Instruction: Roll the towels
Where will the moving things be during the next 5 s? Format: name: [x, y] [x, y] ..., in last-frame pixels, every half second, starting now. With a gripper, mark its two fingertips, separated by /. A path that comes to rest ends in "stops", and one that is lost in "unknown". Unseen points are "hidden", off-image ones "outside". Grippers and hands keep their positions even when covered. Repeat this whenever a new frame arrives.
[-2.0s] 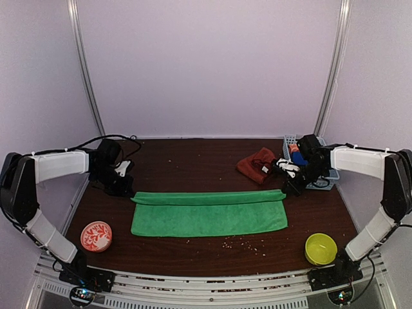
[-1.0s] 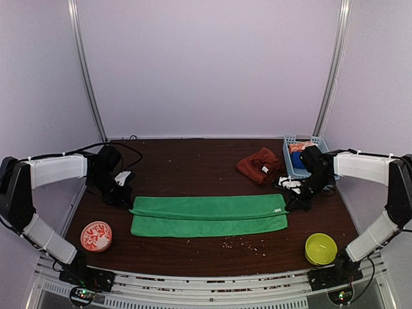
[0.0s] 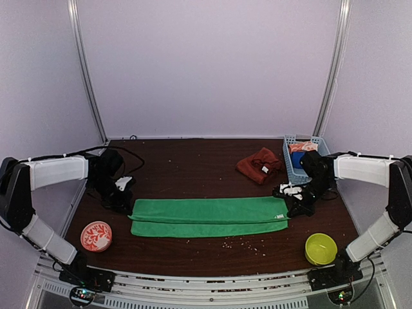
robot's left gripper: [131, 214]/[131, 214] [133, 215]/[133, 215] [132, 223]/[133, 223] [132, 205]/[138, 205] [148, 206]/[148, 206] [144, 203]/[144, 203] [143, 193]/[143, 193] [137, 201]/[137, 201] [135, 198]/[135, 198] [144, 200]/[144, 200] [139, 228]/[139, 228]
robot's right gripper: [289, 216]/[289, 215] [290, 218]/[290, 218] [292, 230]/[292, 227] [287, 213]/[287, 207] [276, 199]/[278, 196] [278, 196]/[279, 194] [275, 188]/[277, 186] [278, 202]/[279, 200] [276, 196]/[278, 194] [279, 199]/[282, 194] [281, 219]/[283, 214]

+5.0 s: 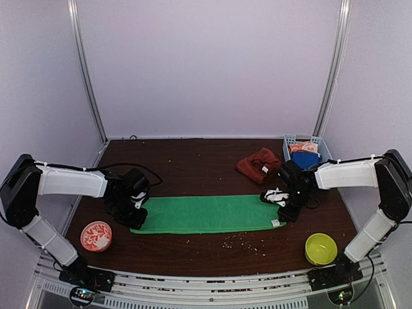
green towel: [207, 214] [214, 218] [218, 219] [219, 219] [219, 219] [219, 218] [216, 218] [208, 218] [199, 220] [192, 222] [188, 222]
robot's left gripper: [139, 228]/[139, 228] [148, 236]/[148, 236] [145, 223]/[153, 226] [140, 220]/[151, 225] [138, 220]/[149, 225] [136, 221]/[147, 226] [130, 223]/[140, 226] [128, 224]/[138, 227] [130, 225]/[139, 228] [132, 226]/[141, 228] [133, 226]/[143, 227]
robot's right gripper: [281, 220]/[284, 215] [290, 216]/[292, 211] [297, 208]/[301, 201] [292, 206]/[299, 201] [290, 210]/[295, 207] [290, 207]/[291, 207] [282, 190]/[283, 190] [258, 196]/[258, 196] [219, 202]/[220, 201] [184, 207]/[185, 207] [167, 214]/[168, 214]

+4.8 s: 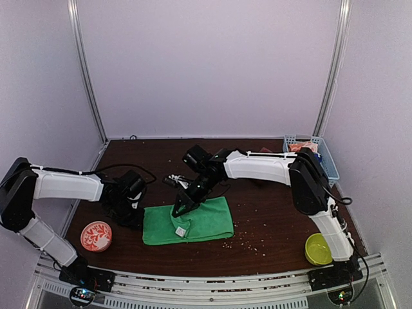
robot's left gripper: [133, 226]/[142, 228] [134, 226]/[143, 227] [133, 227]/[142, 228] [132, 228]/[141, 228] [123, 205]/[134, 205] [129, 191]/[139, 191] [121, 191]/[131, 192] [113, 183]/[121, 183] [115, 187]/[120, 187] [124, 209]/[138, 208] [142, 217]/[152, 219]
robot's right gripper: [174, 216]/[175, 215] [159, 213]/[159, 213] [158, 219]/[158, 219] [154, 220]/[155, 220] [148, 218]/[153, 217] [162, 212]/[166, 208] [142, 224]/[147, 216] [143, 222]/[147, 217] [142, 223]/[146, 214] [138, 221]/[141, 211] [195, 203]/[198, 199]

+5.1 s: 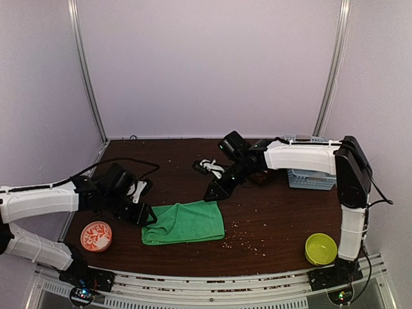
green towel: [183, 223] [183, 223] [183, 223] [183, 223] [183, 223] [183, 223] [183, 223] [183, 223] [183, 223] [188, 221] [193, 218]
robot's left gripper: [147, 218]/[156, 220] [165, 228]/[169, 229] [165, 228]/[173, 231] [162, 231]/[170, 233] [166, 228]/[166, 228] [152, 217]/[152, 217] [142, 214]/[142, 214] [135, 209]/[144, 211] [147, 212]/[148, 212] [147, 207]/[147, 208] [159, 182]/[167, 183]
robot's right gripper: [204, 201]/[207, 198] [209, 213]/[211, 210] [212, 219]/[214, 216] [211, 220]/[213, 217] [211, 221]/[213, 218] [212, 221]/[213, 219] [212, 222]/[214, 220] [213, 224]/[215, 221] [204, 204]/[207, 201] [213, 204]/[215, 201] [224, 197]/[228, 193]

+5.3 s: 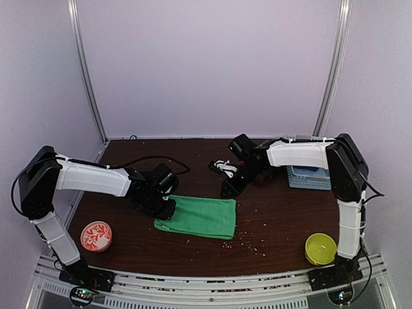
green towel: [197, 216] [196, 214] [202, 213] [203, 213] [203, 213] [203, 213] [206, 210] [208, 207] [210, 204] stops
robot's left gripper: [168, 215]/[169, 215] [162, 216]/[162, 216] [172, 179]/[178, 180] [191, 215]/[191, 215] [206, 242]/[206, 242] [199, 242]/[199, 242] [189, 207]/[202, 222] [203, 192]/[208, 196] [210, 186]/[210, 186] [213, 181]/[218, 184] [172, 203]/[186, 218]
robot's right gripper: [221, 197]/[225, 193] [228, 205]/[231, 202] [233, 226]/[235, 222] [219, 180]/[223, 177] [201, 195]/[203, 193] [207, 192]/[210, 191] [211, 184]/[216, 182] [254, 172]/[259, 167] [264, 185]/[268, 179] [261, 188]/[265, 181] [233, 228]/[234, 213]

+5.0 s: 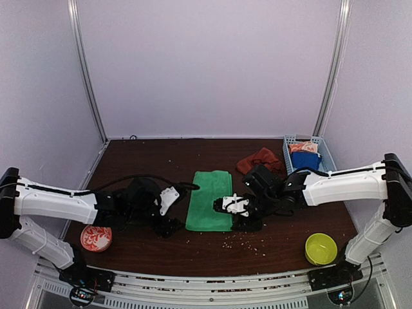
green towel: [210, 203] [210, 203] [215, 208] [218, 210] [219, 210] [221, 210] [225, 209] [225, 208] [224, 208] [221, 210] [219, 211]
robot's left gripper: [171, 208]/[184, 223] [176, 213]/[186, 229] [196, 230]/[201, 249] [224, 229]/[225, 245] [223, 233]/[224, 239] [223, 237]/[223, 238] [229, 231]/[230, 232] [230, 231]/[230, 232] [229, 231]/[229, 231] [228, 231]/[229, 231] [189, 211]/[195, 216]
robot's right gripper: [232, 229]/[233, 215] [224, 234]/[225, 225] [235, 234]/[235, 232] [240, 232]/[240, 231] [240, 234]/[240, 233] [247, 230]/[247, 221] [259, 195]/[259, 183] [251, 239]/[249, 228] [237, 234]/[236, 222] [233, 231]/[233, 229] [233, 245]/[232, 242]

